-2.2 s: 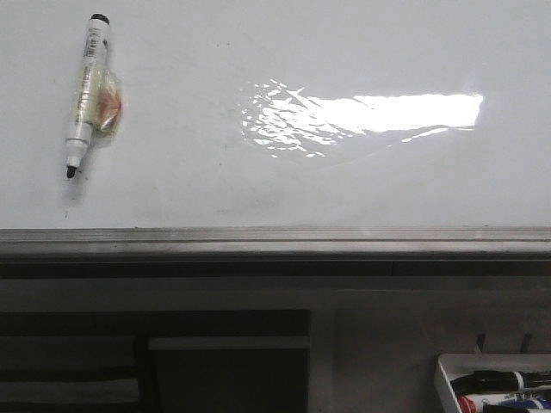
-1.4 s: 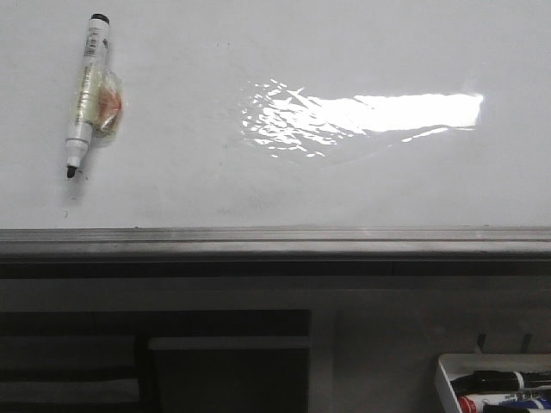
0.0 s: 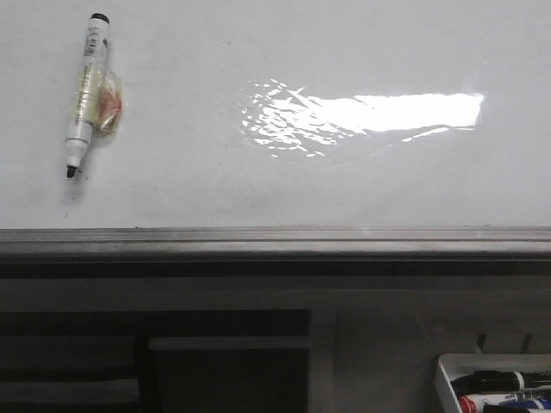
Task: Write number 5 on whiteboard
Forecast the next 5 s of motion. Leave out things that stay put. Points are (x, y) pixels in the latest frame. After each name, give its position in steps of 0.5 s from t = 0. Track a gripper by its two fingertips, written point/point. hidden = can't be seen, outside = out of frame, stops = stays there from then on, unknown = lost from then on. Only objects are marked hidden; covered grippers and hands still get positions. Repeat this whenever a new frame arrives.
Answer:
black marker with taped red magnet: (90, 96) (89, 95) (87, 95) (88, 95) (90, 96) (90, 96) (90, 96) (90, 96) (125, 90) (177, 76) (192, 79)
left gripper: outside outside outside outside outside (29, 82)/(0, 47) (74, 105)/(35, 69) (130, 135)/(79, 96) (125, 153)/(99, 129) (153, 147)/(135, 116) (167, 150)/(148, 115)

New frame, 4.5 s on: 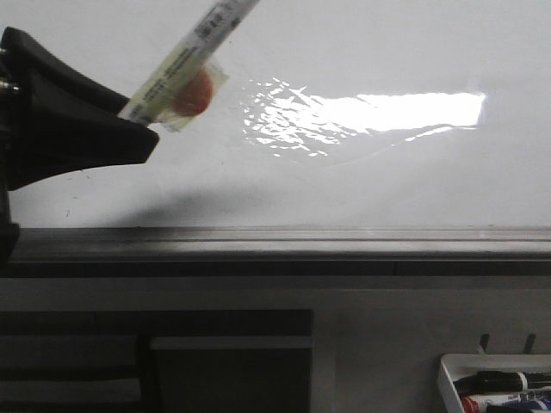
black marker with taped red magnet: (177, 76) (192, 79) (206, 82) (221, 79) (235, 72) (232, 5) (253, 51) (239, 94) (240, 46) (256, 12) (259, 11)
left gripper: (153, 147)/(135, 116) (167, 150)/(148, 115) (181, 154)/(162, 114) (158, 133)/(132, 83) (110, 97)/(74, 33) (60, 42)/(22, 0) (59, 43)/(20, 0) (58, 45)/(20, 0) (57, 46)/(19, 0) (57, 48)/(19, 0) (73, 37)/(37, 0)
right gripper: outside outside (207, 45)/(248, 50) (216, 43)/(256, 48) (231, 40)/(270, 45) outside outside (226, 68)/(258, 71) outside (244, 0)/(277, 1) outside

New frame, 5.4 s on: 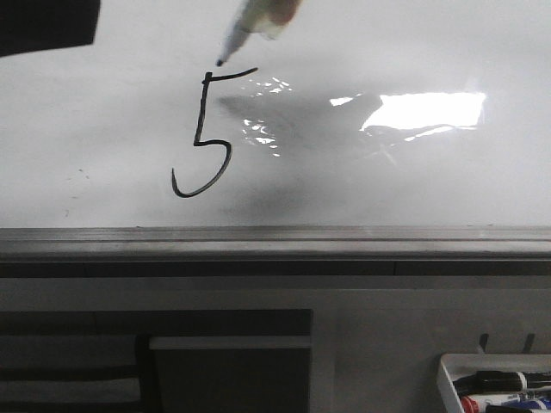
black marker with taped red magnet: (265, 3) (189, 37) (183, 47) (173, 59) (145, 85) (117, 110) (100, 126) stops
left gripper: (96, 22)/(60, 0) (168, 131)/(136, 77) (176, 123)/(146, 81) (178, 120)/(151, 84) (157, 137)/(139, 81) (136, 153)/(127, 78) (124, 157)/(117, 68) (127, 148)/(112, 58) outside outside outside
right gripper: outside (182, 0)/(228, 0) (172, 8)/(221, 9) (164, 14)/(215, 15) outside outside outside outside outside outside outside

